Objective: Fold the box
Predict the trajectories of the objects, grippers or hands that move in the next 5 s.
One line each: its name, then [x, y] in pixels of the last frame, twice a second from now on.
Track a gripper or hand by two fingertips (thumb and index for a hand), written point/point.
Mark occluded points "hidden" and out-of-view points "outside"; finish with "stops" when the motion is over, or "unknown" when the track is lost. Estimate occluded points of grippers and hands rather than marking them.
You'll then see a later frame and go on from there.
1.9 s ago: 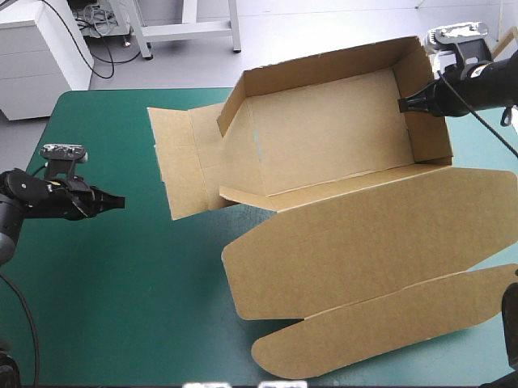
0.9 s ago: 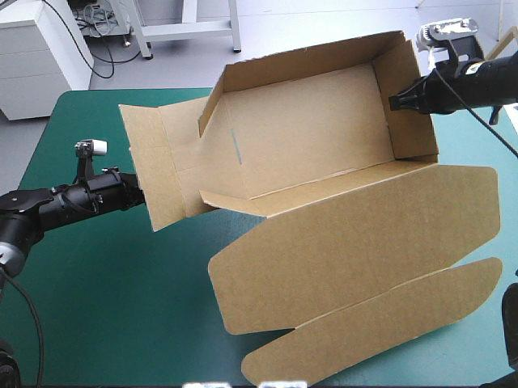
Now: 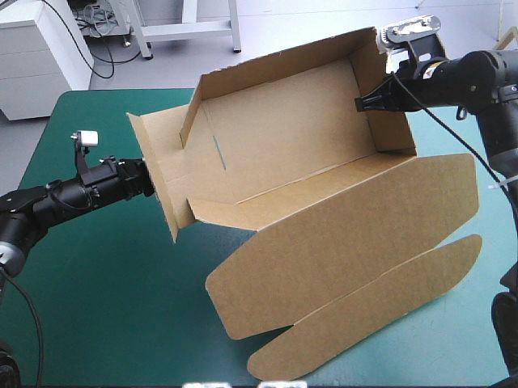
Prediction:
brown cardboard box: [314, 194] [318, 188] [317, 177] [309, 165] [304, 174] [299, 185] [294, 229] [299, 245] [302, 247] [307, 246] [306, 245]
left gripper: [189, 162]/[191, 169] [206, 154]/[207, 163] [218, 143]/[225, 152] [218, 111]/[239, 119] [221, 115]/[234, 120] [223, 121]/[230, 123] [223, 158]/[229, 160] [226, 170]/[237, 175] [219, 172]/[245, 186] [213, 165]/[238, 178] [186, 148]/[209, 159]
right gripper: [369, 105]/[376, 104] [363, 102]/[370, 101] [362, 96]/[369, 95] [361, 88]/[367, 87] [360, 94]/[367, 93] [358, 102]/[365, 102] [346, 142]/[353, 142] [341, 159]/[358, 157] [325, 163]/[366, 157] [336, 151]/[374, 144] [353, 133]/[389, 126]

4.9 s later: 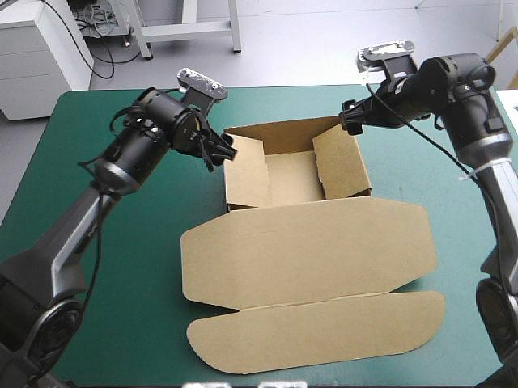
brown cardboard box: [306, 245] [306, 245] [306, 245] [306, 245] [309, 252] [374, 204] [415, 200] [441, 206] stops
left gripper: [201, 150]/[223, 161] [146, 147]/[170, 158] [128, 204]/[150, 216] [110, 255]/[131, 267] [107, 261]/[128, 273] [107, 261]/[128, 273] [106, 261]/[127, 273] [106, 261]/[127, 273] [108, 266]/[129, 278] [114, 265]/[135, 277] [116, 279]/[136, 291]
right gripper: [350, 133]/[386, 127] [359, 133]/[395, 125] [345, 149]/[381, 141] [331, 167]/[369, 158] [340, 169]/[353, 166] [432, 134]/[438, 133] [476, 140]/[488, 141] [499, 150]/[516, 152] [507, 123]/[516, 125] [479, 117]/[501, 121] [425, 183]/[458, 189]
hand on the right: outside outside outside outside [30, 56]/[32, 65] [165, 34]/[164, 45] outside outside outside outside outside

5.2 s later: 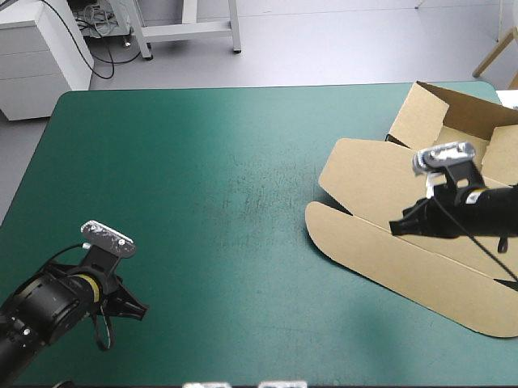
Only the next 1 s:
left gripper: [115, 288]/[135, 300] [98, 312]/[118, 330] [91, 323]/[112, 342]
right gripper: [407, 217]/[441, 221] [411, 278]/[451, 283] [413, 286]/[454, 291]

